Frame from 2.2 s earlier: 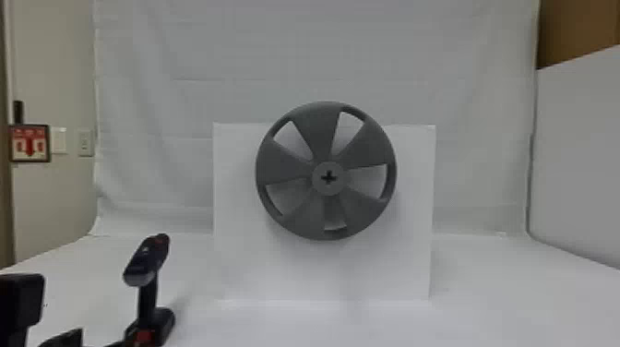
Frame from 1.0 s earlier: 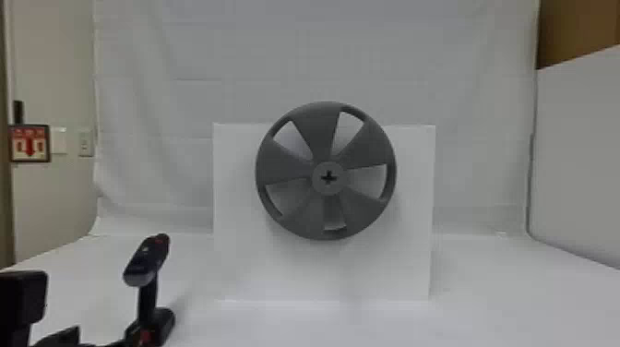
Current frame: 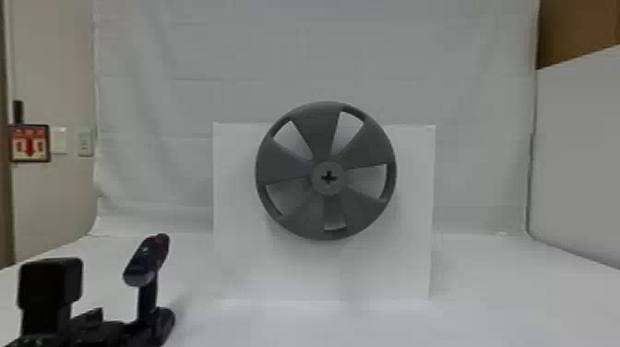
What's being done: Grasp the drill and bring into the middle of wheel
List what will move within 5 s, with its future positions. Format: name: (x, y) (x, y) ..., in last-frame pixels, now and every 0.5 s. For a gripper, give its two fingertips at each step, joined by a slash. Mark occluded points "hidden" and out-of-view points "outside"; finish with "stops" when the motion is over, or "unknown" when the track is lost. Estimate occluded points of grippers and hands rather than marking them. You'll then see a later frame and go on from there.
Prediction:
dark blue cordless drill: (148, 288) (148, 288) (148, 288) (148, 288) (148, 288) (148, 288) (147, 288) (146, 288) (142, 274) (146, 256) (192, 240)
robot's left gripper: (108, 310)/(160, 309) (117, 306)/(165, 304) (124, 301)/(171, 298) (130, 294)/(175, 293) (132, 293)/(177, 292) (134, 292)/(172, 291) (146, 296)/(159, 295) (146, 299)/(160, 297) (137, 287)/(151, 286) (147, 262)/(163, 263) (193, 244)/(209, 247)

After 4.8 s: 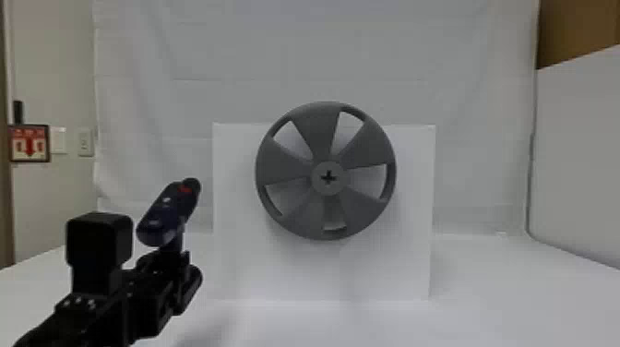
dark blue cordless drill: (170, 244) (225, 233) (256, 227) (280, 229) (294, 233) (301, 236) (290, 238) stops
robot's left gripper: (172, 250)/(188, 253) (227, 239)/(242, 243) (257, 232)/(273, 237) (283, 233)/(298, 239) (295, 236)/(309, 242) (301, 238)/(315, 244) (290, 241)/(304, 247) stops

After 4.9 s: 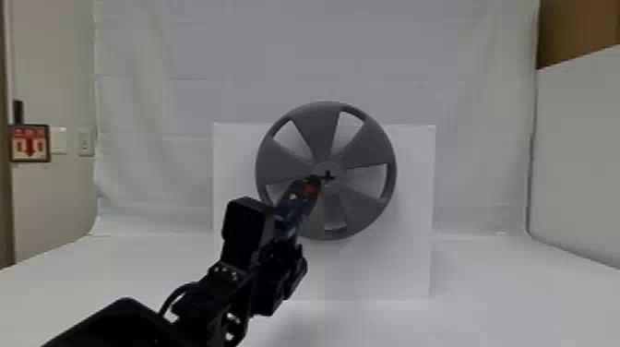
dark blue cordless drill: (287, 237) (287, 238) (272, 236) (245, 238) (219, 262) (199, 284) (201, 292) stops
robot's left gripper: (287, 240)/(301, 246) (287, 240)/(300, 246) (286, 238)/(300, 244) (237, 241)/(251, 244) (196, 277)/(210, 277) (200, 293)/(214, 292) (203, 302)/(216, 301) (198, 304)/(214, 303) (177, 304)/(221, 302) (170, 296)/(226, 300) (157, 297)/(204, 310)

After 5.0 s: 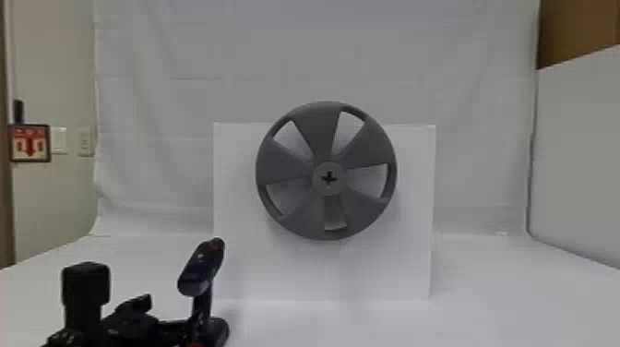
robot's left gripper: (157, 297)/(204, 310) (100, 293)/(150, 304) (35, 292)/(101, 291) (19, 289)/(91, 285) stops

